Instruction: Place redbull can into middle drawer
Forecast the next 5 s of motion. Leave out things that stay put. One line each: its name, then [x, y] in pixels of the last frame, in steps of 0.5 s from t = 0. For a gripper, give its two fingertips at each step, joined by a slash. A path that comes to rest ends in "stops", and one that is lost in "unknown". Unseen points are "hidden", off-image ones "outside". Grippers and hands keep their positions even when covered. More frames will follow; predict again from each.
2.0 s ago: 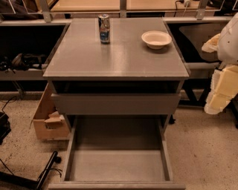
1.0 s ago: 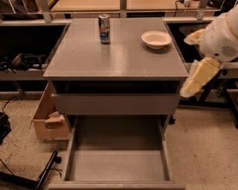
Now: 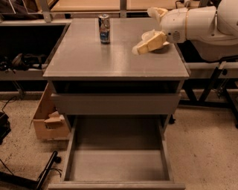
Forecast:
robot gripper with yellow fingers: [134, 51]/[149, 11] [127, 49]/[142, 12] [108, 45]/[127, 14] [91, 40]/[114, 13] [86, 35]/[112, 12] [86, 31]/[113, 12] [87, 28]/[112, 14] [92, 26]/[106, 18] [94, 25]/[105, 19] [95, 25]/[106, 19] [97, 27]/[109, 19]

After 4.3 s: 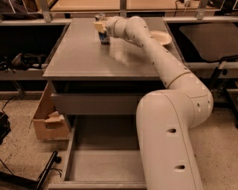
blue and silver Red Bull can: [103, 29] [105, 30] [108, 31] [112, 40] [111, 67] [132, 80] [136, 90] [131, 97] [122, 119] [112, 134] [104, 142]
robot gripper with yellow fingers: [94, 24]/[105, 19] [96, 27]/[108, 19] [98, 29]/[111, 19] [101, 39]/[116, 26] [100, 66]/[116, 51] [122, 79]/[138, 67] [126, 89]/[142, 77] [121, 97]/[136, 84] [113, 119]/[126, 107] [104, 135]/[115, 123] [97, 144]/[107, 132]

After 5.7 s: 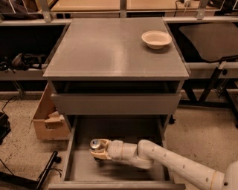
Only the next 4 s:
blue and silver Red Bull can: [97, 150] [95, 152] [94, 152] [94, 153] [94, 154] stops
robot gripper with yellow fingers: [90, 151]/[100, 140] [89, 153]/[98, 141] [89, 153]/[97, 142] [88, 154]/[96, 142] [86, 157]/[91, 141] [87, 166]/[96, 135] [87, 168]/[98, 133] [96, 174]/[104, 138] [108, 181]/[111, 143]

